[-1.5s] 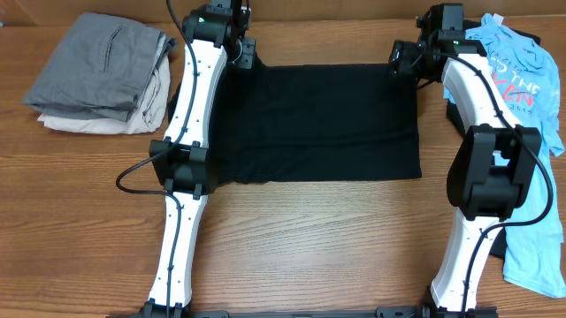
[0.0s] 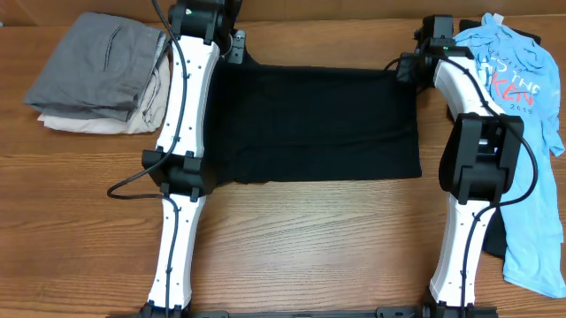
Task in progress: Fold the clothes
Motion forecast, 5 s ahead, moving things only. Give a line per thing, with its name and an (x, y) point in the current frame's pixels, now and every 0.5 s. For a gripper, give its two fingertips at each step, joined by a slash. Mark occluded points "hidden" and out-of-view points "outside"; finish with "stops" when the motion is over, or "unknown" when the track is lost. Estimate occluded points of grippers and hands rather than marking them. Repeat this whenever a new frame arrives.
black shirt: (301, 123) (301, 123) (301, 123) (300, 127) (298, 134) (296, 142) (293, 144) (293, 144) (293, 144) (295, 144) (299, 144)
robot's left gripper: (224, 55)/(224, 55) (220, 67)/(220, 67) (218, 64)/(218, 64) (223, 64)/(223, 64) (229, 106)/(229, 106) (215, 122)/(215, 122) (204, 135)/(211, 136) (189, 133)/(222, 136) (155, 41)/(211, 39) (142, 37)/(201, 34) (141, 38)/(199, 35)
robot's right gripper: (409, 74)/(409, 74) (414, 86)/(414, 86) (421, 64)/(421, 64) (424, 75)/(425, 75) (421, 88)/(421, 88) (418, 106)/(419, 106) (406, 128)/(422, 133) (400, 121)/(426, 129) (404, 130)/(433, 139) (407, 147)/(413, 149) (452, 127)/(453, 128)

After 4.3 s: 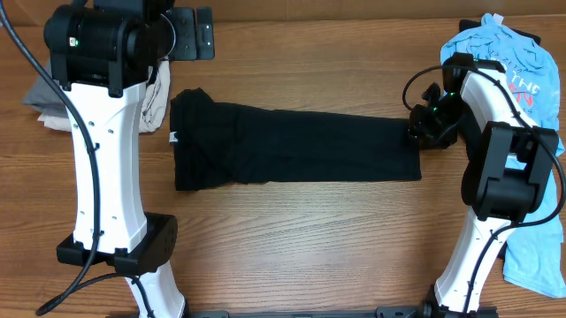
black shirt: (293, 144) (299, 145) (300, 143) (300, 141) (301, 140) (301, 140) (301, 140) (301, 140) (302, 142) (283, 139) (279, 136)
robot's left gripper: (143, 35)/(203, 32) (141, 38)/(200, 35) (141, 39)/(200, 36) (153, 44)/(208, 43) (157, 48)/(211, 47) (188, 83)/(235, 84) (214, 120)/(252, 119) (220, 142)/(255, 140) (239, 142)/(239, 142) (217, 130)/(217, 130) (212, 108)/(212, 108)
robot's right gripper: (405, 142)/(421, 147) (420, 144)/(421, 144) (448, 114)/(449, 114) (360, 113)/(361, 113) (322, 121)/(336, 124) (368, 97)/(397, 106) (376, 91)/(407, 99) (378, 88)/(409, 95) (386, 91)/(402, 95) (367, 113)/(367, 113) (339, 138)/(339, 138)

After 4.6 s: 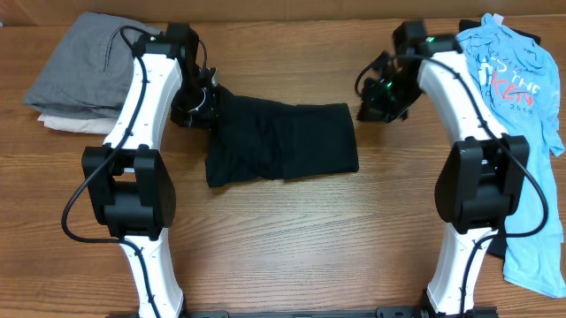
black shirt: (278, 139) (279, 136) (281, 133) (289, 135) (294, 137) (294, 137) (289, 133) (276, 126) (271, 127) stops
robot's left gripper: (215, 127)/(215, 127) (215, 106)/(215, 106) (255, 104)/(255, 104) (303, 117)/(327, 124) (295, 121)/(334, 131) (323, 126)/(362, 139) (316, 135)/(352, 150) (286, 127)/(313, 154) (257, 123)/(292, 138) (279, 154)/(283, 155) (306, 148)/(306, 148)
robot's right gripper: (357, 121)/(357, 121) (338, 140)/(338, 140) (336, 141)/(336, 141) (336, 140)/(336, 140) (424, 61)/(430, 67) (440, 72)/(449, 80) (441, 76)/(451, 84) (441, 76)/(452, 85) (444, 80)/(458, 90) stops

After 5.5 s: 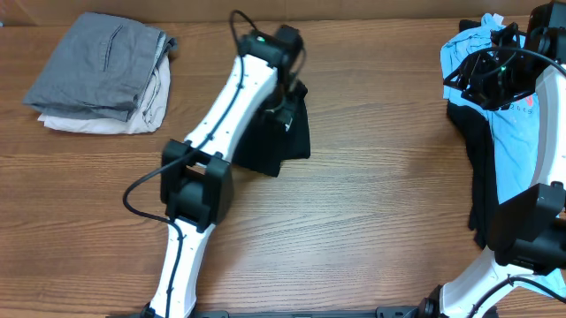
black shirt: (270, 127) (270, 127) (270, 127) (270, 127) (270, 127) (270, 127) (271, 128) (265, 128) (204, 108) (77, 50) (35, 36)
robot's left gripper: (272, 126)/(273, 126) (274, 135)/(274, 135) (292, 150)/(292, 150) (316, 148)/(327, 151) (284, 101)/(323, 112) (283, 105)/(319, 116) (285, 119)/(317, 130) (292, 135)/(293, 135) (222, 90)/(224, 91) (72, 6)/(73, 7) (25, 6)/(27, 6)

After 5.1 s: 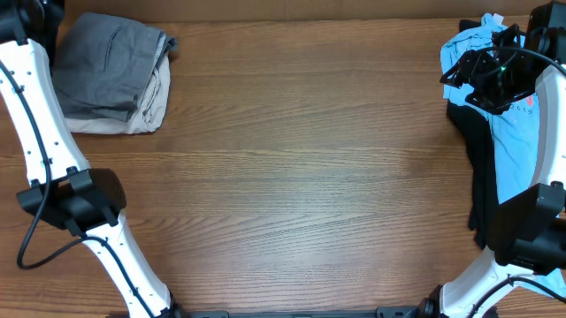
black shirt: (28, 34) (51, 41) (92, 54) stops
robot's left gripper: (29, 5)/(31, 6) (56, 23)/(60, 25) (134, 35)/(171, 42) outside (100, 6)/outside (94, 7)/outside (93, 8)/outside (93, 8)/outside (93, 8)/outside (93, 8)/outside (99, 19)/(145, 8)
robot's right gripper: (441, 82)/(466, 98) (441, 81)/(465, 98) (428, 79)/(453, 94) (456, 58)/(505, 69) (473, 63)/(531, 70) (440, 39)/(504, 25) (411, 142)/(466, 124) (401, 180)/(451, 166) (395, 185)/(442, 175) stops

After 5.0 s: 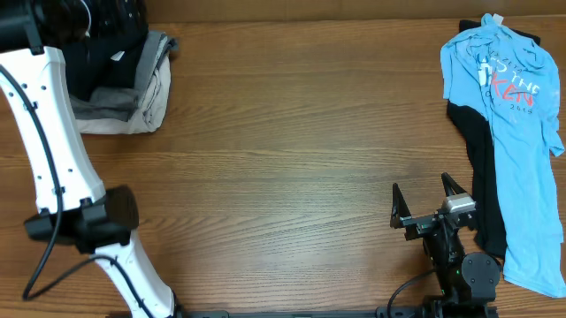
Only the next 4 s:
robot's left gripper: (99, 19)/(145, 8) (98, 129)/(154, 118) (111, 169)/(168, 167) (136, 179)/(185, 178) (143, 190)/(187, 185) stops

